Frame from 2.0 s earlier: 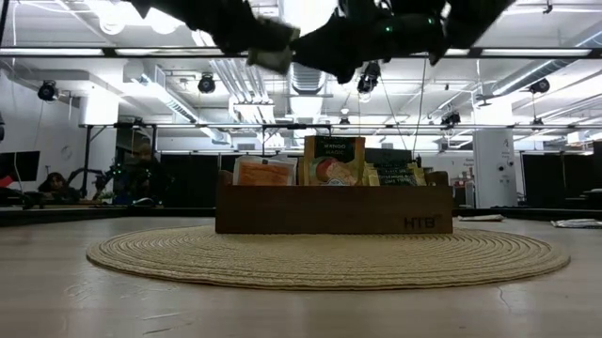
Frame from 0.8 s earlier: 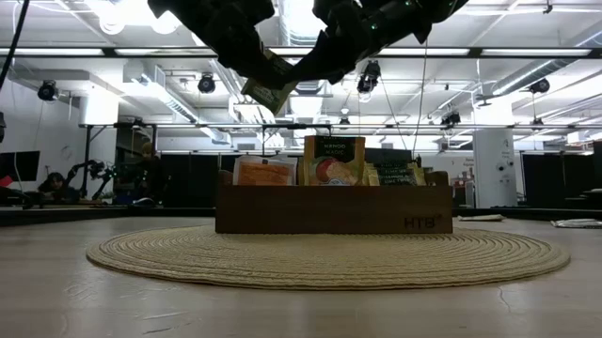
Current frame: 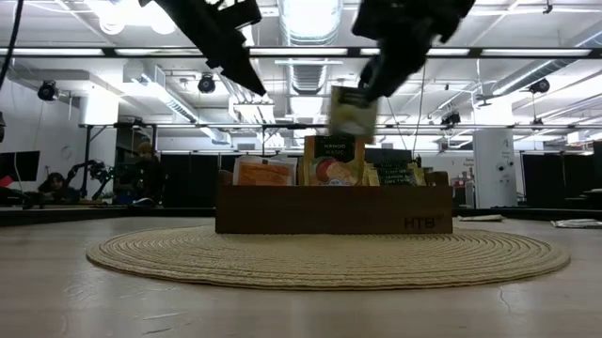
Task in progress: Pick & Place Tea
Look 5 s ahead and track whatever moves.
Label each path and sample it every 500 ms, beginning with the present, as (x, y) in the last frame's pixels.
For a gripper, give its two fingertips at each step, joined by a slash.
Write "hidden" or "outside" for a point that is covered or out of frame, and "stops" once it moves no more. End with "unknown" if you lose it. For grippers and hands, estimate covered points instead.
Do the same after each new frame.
yellow lemon-lime tea packet: (353, 115) (392, 155) (401, 176) (400, 183) stops
yellow lemon-lime tea packet: hidden hidden hidden hidden hidden hidden hidden hidden hidden (334, 68) (325, 51)
robot's left gripper: (262, 92)/(264, 94) (265, 96)/(268, 97) (269, 92)/(272, 93) (268, 93)/(271, 94) (263, 111)/(265, 110) (270, 105)/(272, 102) (267, 116)/(268, 114) (267, 111)/(268, 109) (287, 78)/(291, 71) (296, 54)/(300, 42) (301, 27)/(304, 13)
robot's right gripper: (366, 99)/(366, 100) (413, 127)/(413, 127) (422, 168)/(422, 168) (427, 138)/(416, 147) (428, 148)/(428, 151) (430, 177)/(440, 180) (420, 220)/(430, 221) (425, 217)/(425, 217) (379, 156)/(379, 156) (329, 46)/(329, 46) (324, 51)/(324, 51)

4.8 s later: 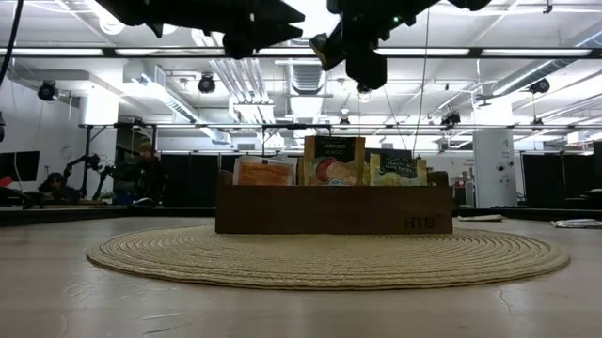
yellow lemon-lime tea packet: (325, 51) (324, 52) (323, 47) (325, 46) (323, 46) (325, 24) hidden hidden hidden hidden hidden
robot's left gripper: (300, 34)/(303, 21) (298, 36)/(303, 23) (303, 41)/(309, 28) (316, 44)/(318, 40) (312, 43)/(313, 43) outside outside outside outside outside outside
robot's right gripper: (326, 49)/(326, 48) (324, 50)/(324, 50) (322, 45)/(322, 45) (322, 42)/(322, 42) (329, 33)/(335, 23) outside/(337, 7) outside outside outside outside outside

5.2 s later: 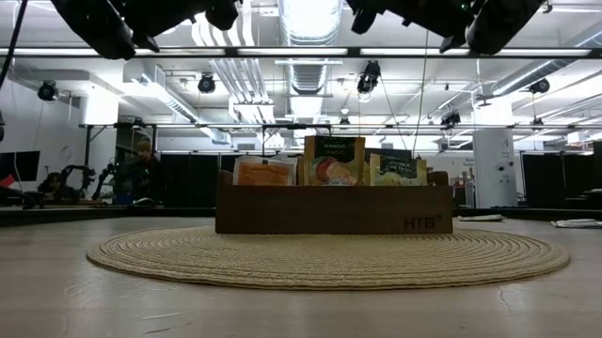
yellow lemon-lime tea packet: hidden hidden hidden hidden hidden (361, 47) (381, 111) (401, 174) (406, 186) stops
robot's left gripper: outside outside outside outside outside (273, 6)/outside (270, 19)/(272, 10) (270, 19)/(272, 10) (270, 20)/(272, 11) (267, 39)/(269, 32) (264, 47)/(266, 41)
robot's right gripper: outside outside outside outside outside (380, 53)/(379, 53) (406, 157)/(406, 157) (417, 188)/(416, 188) (422, 154)/(414, 159) (474, 136)/(459, 150) (565, 180)/(565, 184)

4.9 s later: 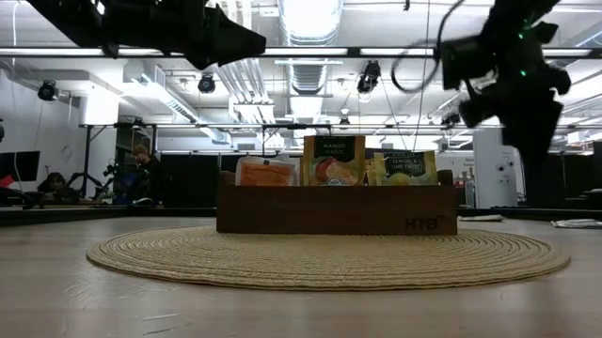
robot's left gripper: (264, 50)/(266, 43) (264, 46)/(266, 39) (265, 44)/(266, 37) (265, 45)/(265, 38) (263, 42)/(264, 35) (263, 43)/(264, 37) (261, 2)/outside outside outside outside outside
robot's right gripper: (537, 168)/(534, 177) (582, 196)/(588, 197) (598, 224)/outside outside (588, 224)/(588, 224) (436, 137)/(436, 137) outside outside outside outside outside

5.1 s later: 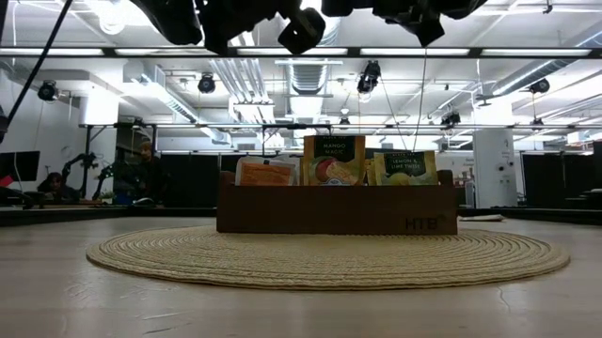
yellow lemon-lime tea packet: hidden hidden hidden (325, 33) (323, 16) hidden hidden hidden (384, 2) (415, 73) (415, 115)
robot's left gripper: outside outside outside (314, 27)/(314, 26) (314, 18)/(314, 17) outside outside outside (318, 13)/outside (277, 65)/(282, 60) (240, 55)/(241, 49)
robot's right gripper: outside outside (382, 59)/(373, 30) (384, 44)/(380, 19) (362, 26)/outside (350, 15)/outside outside outside (379, 2)/(379, 2) (433, 53)/(433, 53) (420, 126)/(420, 126)

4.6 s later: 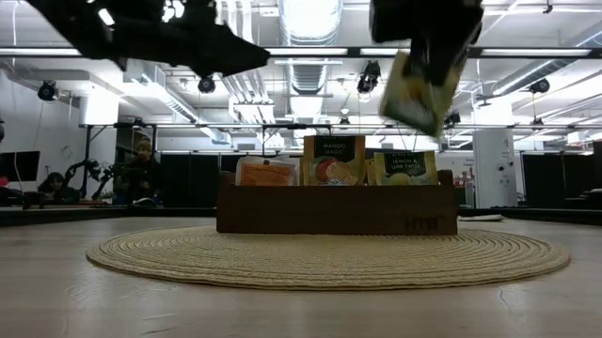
yellow lemon-lime tea packet: (422, 91) (414, 121) (405, 152) (396, 182) stops
robot's left gripper: (268, 63)/(272, 57) (237, 52)/(238, 46) (234, 51)/(235, 46) (234, 52)/(235, 46) (234, 52)/(235, 46) (234, 52)/(235, 46) (234, 53)/(235, 47) (234, 53)/(235, 48) (234, 53)/(235, 49) (232, 50)/(233, 45) (226, 51)/(226, 45)
robot's right gripper: (435, 76)/(435, 76) (413, 133)/(413, 134) (421, 169)/(421, 170) (407, 166)/(407, 166) (404, 157)/(404, 160) (407, 105)/(406, 131) (435, 142)/(441, 149) (473, 192)/(490, 195) (476, 206)/(495, 205) (469, 204)/(490, 204) (483, 211)/(503, 208)

